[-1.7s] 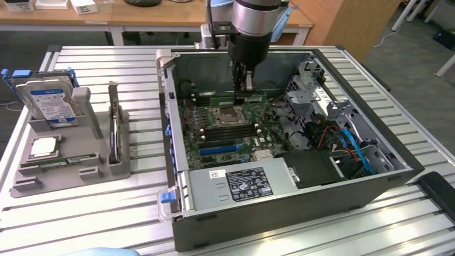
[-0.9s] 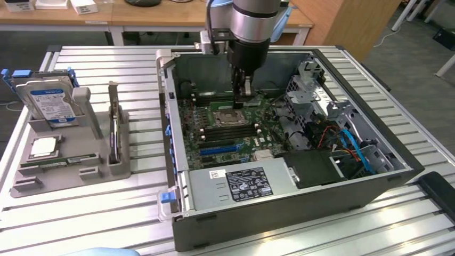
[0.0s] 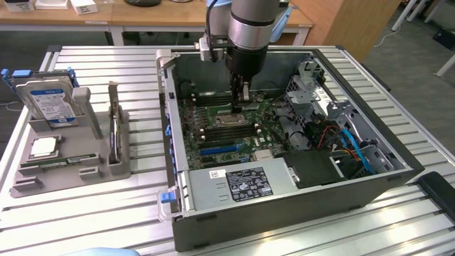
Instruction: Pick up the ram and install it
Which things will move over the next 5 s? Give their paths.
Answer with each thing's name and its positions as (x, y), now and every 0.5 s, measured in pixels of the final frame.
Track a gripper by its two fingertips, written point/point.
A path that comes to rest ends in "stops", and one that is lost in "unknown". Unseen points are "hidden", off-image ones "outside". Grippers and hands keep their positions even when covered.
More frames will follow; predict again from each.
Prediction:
green RAM stick: (235, 110) (234, 111) (233, 112) (232, 114) (232, 115) (232, 115) (232, 116) (232, 117) stops
gripper: (235, 110)/(235, 111) (234, 111)/(234, 112) (233, 112)/(234, 113) (232, 114)/(233, 115) (231, 115)/(231, 116) (231, 115)/(231, 116) (231, 116)/(231, 117) (231, 117)/(231, 118) stops

